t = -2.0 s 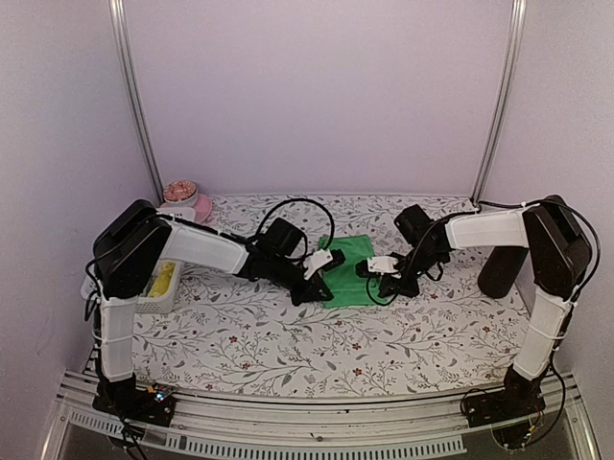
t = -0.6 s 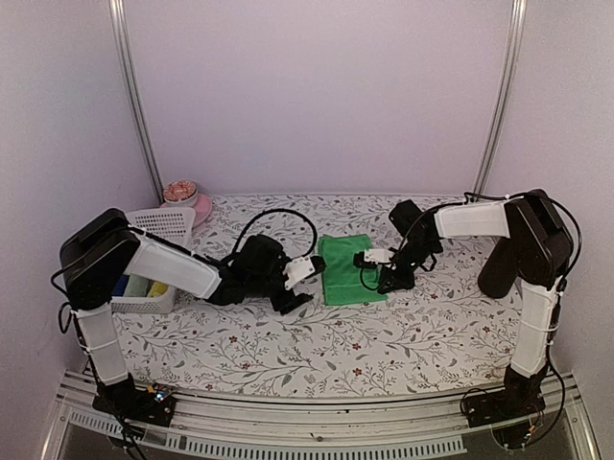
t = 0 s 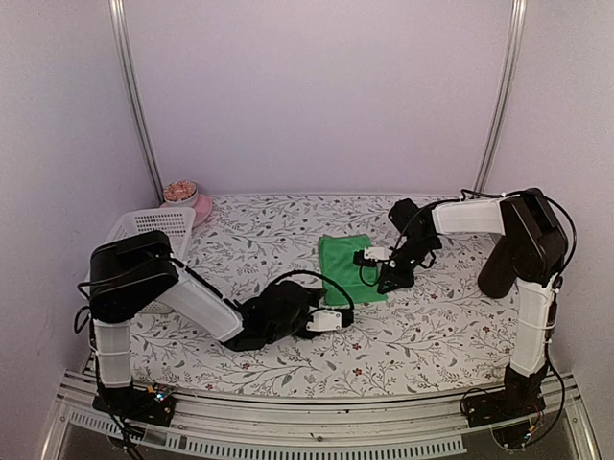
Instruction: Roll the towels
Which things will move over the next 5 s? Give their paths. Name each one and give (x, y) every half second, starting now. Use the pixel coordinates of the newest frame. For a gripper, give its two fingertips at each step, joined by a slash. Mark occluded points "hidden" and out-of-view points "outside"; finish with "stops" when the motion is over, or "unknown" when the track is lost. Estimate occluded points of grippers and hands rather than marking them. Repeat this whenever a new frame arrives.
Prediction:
robot's left gripper: (324, 291)/(325, 315) (332, 289)/(331, 305) (332, 297)/(332, 298) (332, 297)/(332, 298) (331, 297)/(331, 298) (332, 298)/(332, 299) (332, 302)/(333, 303) (326, 304)/(327, 312) (300, 300)/(303, 316) (313, 307)/(314, 324) (330, 306)/(329, 323)
robot's right gripper: (382, 291)/(382, 288) (382, 292)/(382, 288) (382, 292)/(382, 288) (394, 292)/(393, 268) (384, 312)/(379, 284) (373, 306)/(371, 286) (370, 294)/(370, 286) (367, 300)/(367, 297) stops

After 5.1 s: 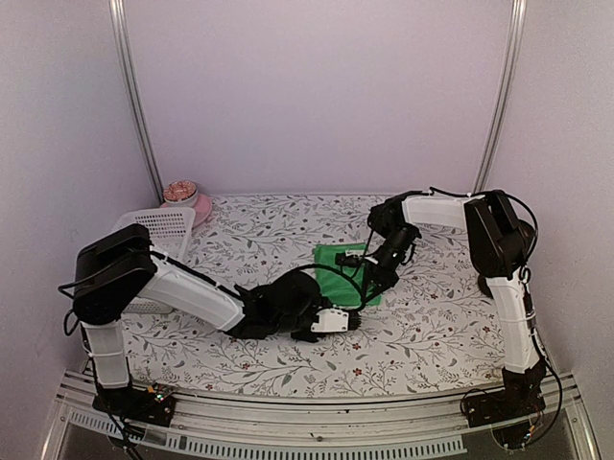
robot's left gripper: (332, 306)/(331, 322) (332, 300)/(331, 316) (328, 301)/(327, 317) (325, 295)/(325, 310) (325, 291)/(325, 304) (325, 298)/(325, 298) (326, 295)/(326, 295) stops
robot's right gripper: (365, 302)/(365, 301) (365, 302)/(365, 301) (365, 302)/(365, 301) (365, 302)/(365, 301) (364, 301)/(364, 300) (365, 301)/(364, 296) (389, 274)/(387, 253) (390, 313)/(381, 281) (374, 308)/(367, 279) (371, 302)/(365, 274) (369, 301)/(365, 279)

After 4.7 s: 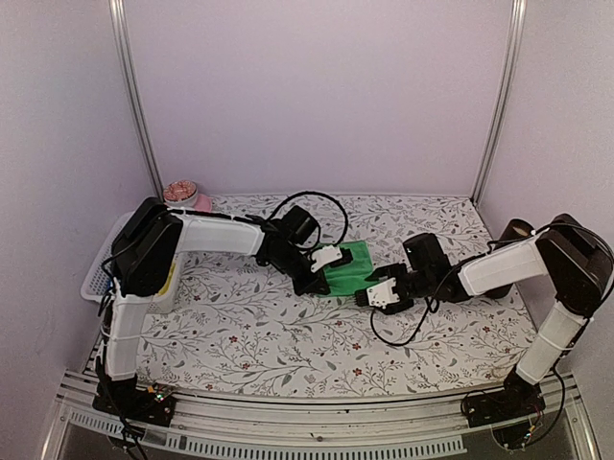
green towel: (346, 269) (346, 269) (344, 271) (343, 273) (344, 274) (345, 275) (347, 276) (349, 278) stops
robot's left gripper: (328, 293)/(328, 293) (328, 293)/(328, 293) (322, 296)/(323, 301) (300, 291)/(305, 304) (318, 293)/(321, 309) (327, 288)/(329, 306) (334, 281)/(336, 301) (337, 294)/(338, 295) stops
robot's right gripper: (371, 305)/(366, 280) (367, 295)/(364, 281) (362, 287)/(361, 283) (364, 289)/(364, 286) (365, 292)/(365, 290) (368, 294)/(367, 292) (368, 295)/(368, 293) (372, 298)/(369, 290) (399, 293)/(391, 267) (384, 313)/(374, 282) (374, 312)/(366, 285)

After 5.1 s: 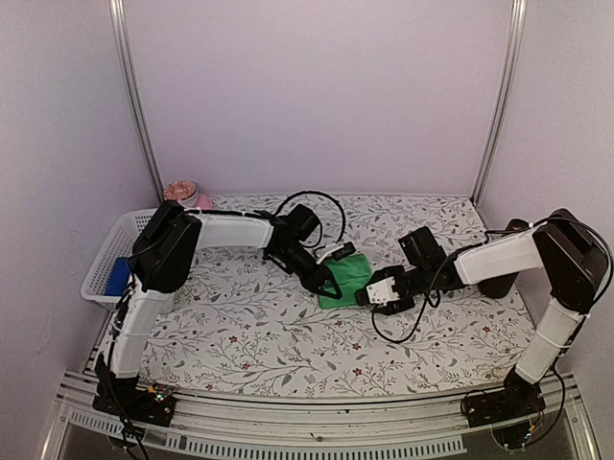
green towel: (345, 282) (345, 282) (342, 284) (338, 286) (340, 297) (342, 300) (348, 298) (347, 298) stops
robot's left gripper: (338, 296)/(338, 296) (334, 290)/(337, 294) (301, 269)/(311, 287) (316, 286)/(323, 318) (329, 297)/(332, 327) (333, 314)/(334, 321) (337, 313)/(338, 321) stops
robot's right gripper: (373, 310)/(367, 288) (365, 296)/(363, 285) (360, 293)/(359, 288) (358, 302)/(356, 297) (360, 314)/(358, 310) (362, 316)/(359, 311) (379, 314)/(370, 292) (383, 315)/(374, 286) (366, 314)/(359, 291) stops

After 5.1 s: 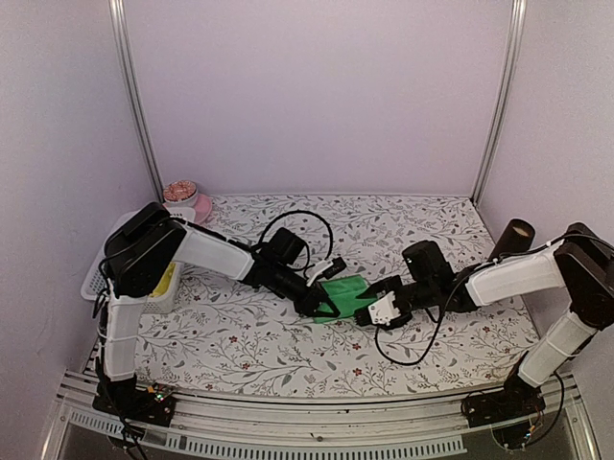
green towel: (342, 299) (342, 299) (337, 296) (330, 296) (327, 300) (331, 301) (331, 300) (331, 299) (339, 297) (352, 295) (356, 286)
robot's left gripper: (334, 313)/(336, 317) (333, 312)/(337, 319) (304, 292)/(320, 315) (292, 286)/(311, 315) (305, 294)/(317, 315) (321, 303)/(327, 325) (320, 301)/(326, 327) (317, 298)/(324, 324) (322, 303)/(325, 315) (337, 296)/(342, 306) (347, 292)/(353, 295)
robot's right gripper: (365, 321)/(358, 297) (356, 310)/(353, 299) (351, 307)/(348, 297) (347, 310)/(343, 301) (349, 313)/(345, 305) (349, 312)/(345, 304) (349, 312)/(345, 304) (349, 312)/(345, 304) (353, 313)/(348, 302) (386, 285)/(383, 260) (402, 266)/(402, 235)

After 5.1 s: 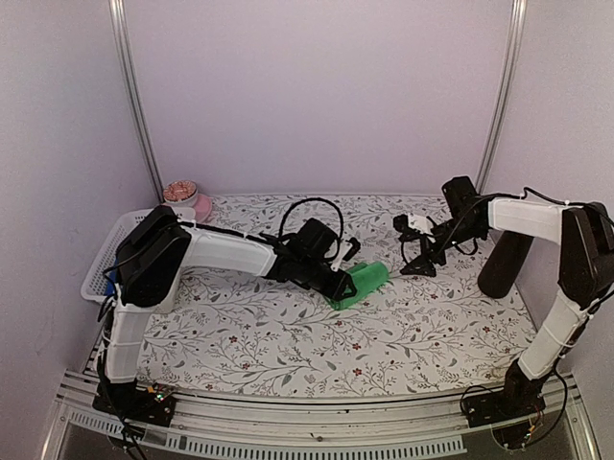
green towel: (357, 285) (353, 285) (352, 285) (350, 286) (348, 287) (348, 286) (349, 285) (309, 256) (244, 219) (194, 238) (156, 253)
robot's left gripper: (346, 291)/(353, 294) (344, 288)/(350, 290) (342, 287)/(350, 288) (327, 281)/(348, 285) (321, 275)/(346, 280) (329, 279)/(351, 280) (338, 287)/(346, 287) (324, 279)/(327, 279) (221, 220)/(225, 220) (152, 248)/(155, 246) (151, 263)/(154, 261)
robot's right gripper: (401, 272)/(399, 241) (379, 300)/(369, 266) (370, 304)/(362, 274) (367, 301)/(360, 272) (367, 301)/(360, 272) (367, 302)/(360, 272) (369, 303)/(361, 273) (371, 284)/(367, 248) (368, 221)/(374, 185) (354, 262)/(357, 227) (349, 274)/(350, 237)

